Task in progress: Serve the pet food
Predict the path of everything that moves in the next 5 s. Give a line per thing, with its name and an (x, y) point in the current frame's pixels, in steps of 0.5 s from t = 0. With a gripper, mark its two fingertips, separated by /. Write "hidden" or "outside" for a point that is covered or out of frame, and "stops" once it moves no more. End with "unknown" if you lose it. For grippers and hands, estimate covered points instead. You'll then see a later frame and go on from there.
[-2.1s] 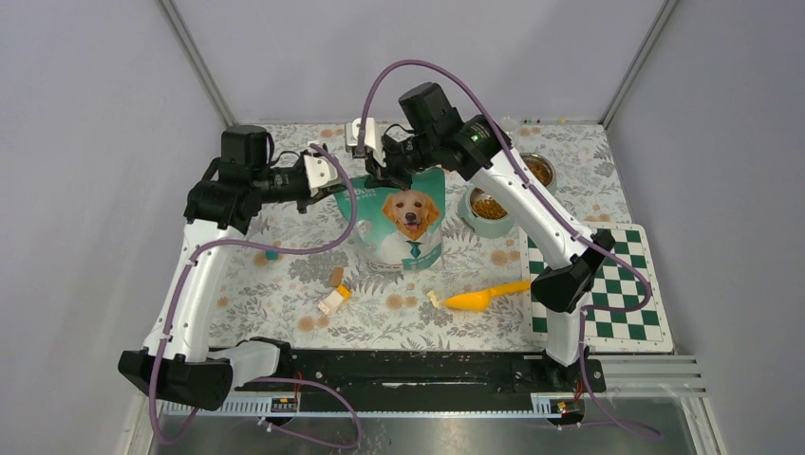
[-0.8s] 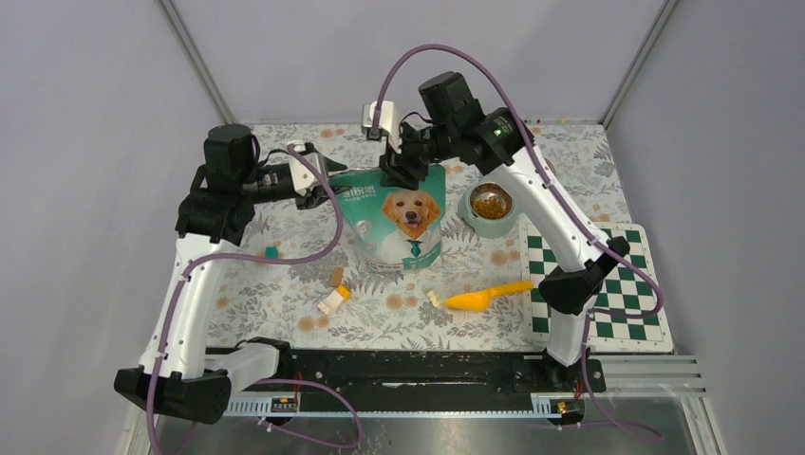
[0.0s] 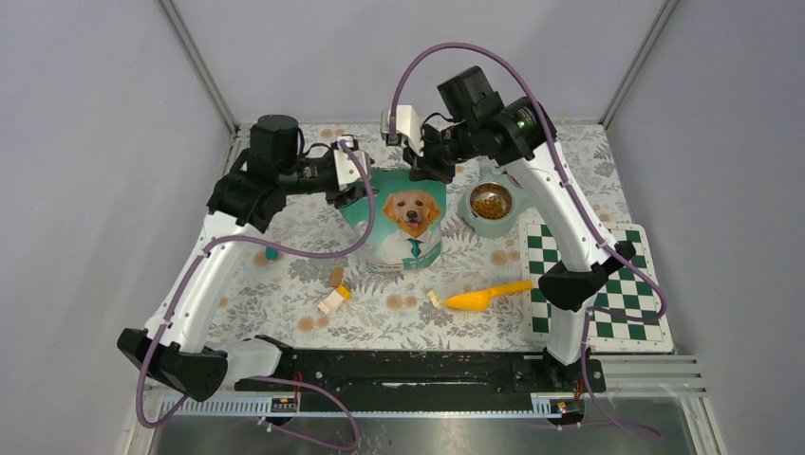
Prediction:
robot's left gripper: (375, 164)/(380, 190) (386, 164)/(389, 185) (406, 170)/(407, 182) (406, 177)/(406, 178) (395, 175)/(395, 176) (370, 175)/(370, 176) (340, 176)/(340, 176) (345, 155)/(351, 182) (369, 153)/(374, 183) (372, 158)/(376, 181) (376, 176)/(376, 177)
robot's right gripper: (411, 178)/(411, 178) (418, 178)/(418, 178) (419, 178)/(419, 178) (421, 176)/(421, 176) (416, 173)/(416, 173) (416, 171)/(416, 171) (417, 172)/(417, 172) (417, 167)/(425, 139) (381, 191)/(385, 162) (383, 179)/(383, 179) (385, 176)/(385, 176)

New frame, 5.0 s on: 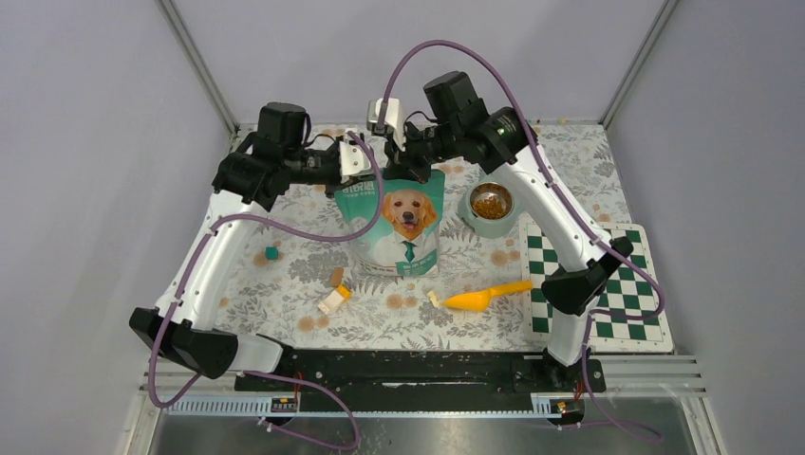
green dog food bag: (394, 222) (395, 221) (397, 219) (383, 207) (381, 204) (377, 201) (375, 201) (376, 202) (376, 202) (380, 205) (381, 208)
robot's left gripper: (376, 176)/(376, 177) (373, 174)/(373, 175) (361, 172)/(361, 173) (335, 173)/(335, 174) (355, 159)/(358, 178) (376, 142)/(383, 173) (374, 127)/(384, 160) (369, 119)/(383, 151) (374, 122)/(388, 154) (401, 139)/(406, 158) (410, 160)/(411, 168)
robot's right gripper: (386, 176)/(386, 176) (393, 174)/(393, 174) (402, 169)/(402, 169) (478, 152)/(479, 149) (424, 171)/(429, 148) (408, 159)/(411, 141) (404, 158)/(409, 128) (404, 153)/(410, 123) (400, 149)/(400, 149) (411, 160)/(411, 160) (414, 161)/(414, 161)

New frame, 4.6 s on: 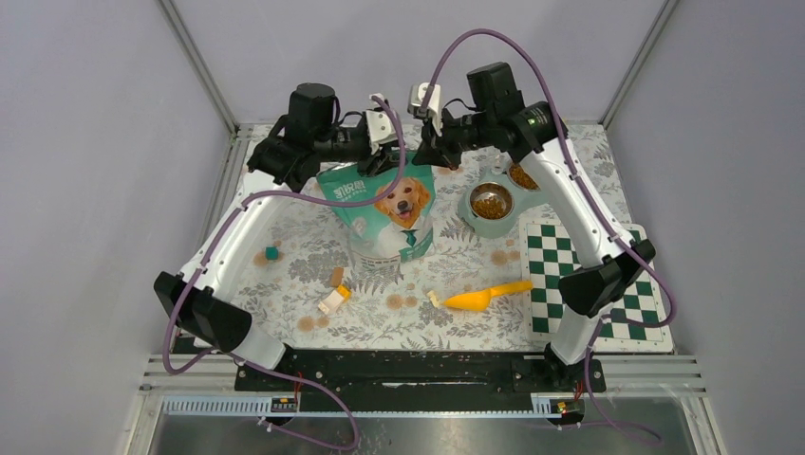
green dog food bag: (381, 206) (381, 209) (383, 208) (385, 206) (382, 203) (380, 202) (380, 202) (378, 197) (374, 185) stops
robot's left gripper: (405, 146)/(408, 161) (411, 163)/(411, 164) (398, 158)/(399, 159) (346, 162)/(346, 163) (290, 150)/(306, 177) (262, 166)/(299, 176) (311, 250)/(330, 238) (334, 239)/(348, 227) (324, 222)/(344, 206) (284, 201)/(317, 183) (252, 229)/(290, 213)
robot's right gripper: (413, 161)/(413, 161) (414, 160)/(414, 160) (414, 153)/(414, 153) (416, 149)/(416, 149) (424, 149)/(440, 131) (460, 141)/(488, 127) (451, 220)/(464, 220) (430, 232)/(437, 234) (424, 222)/(436, 223) (487, 187)/(520, 191) (620, 227)/(667, 245)

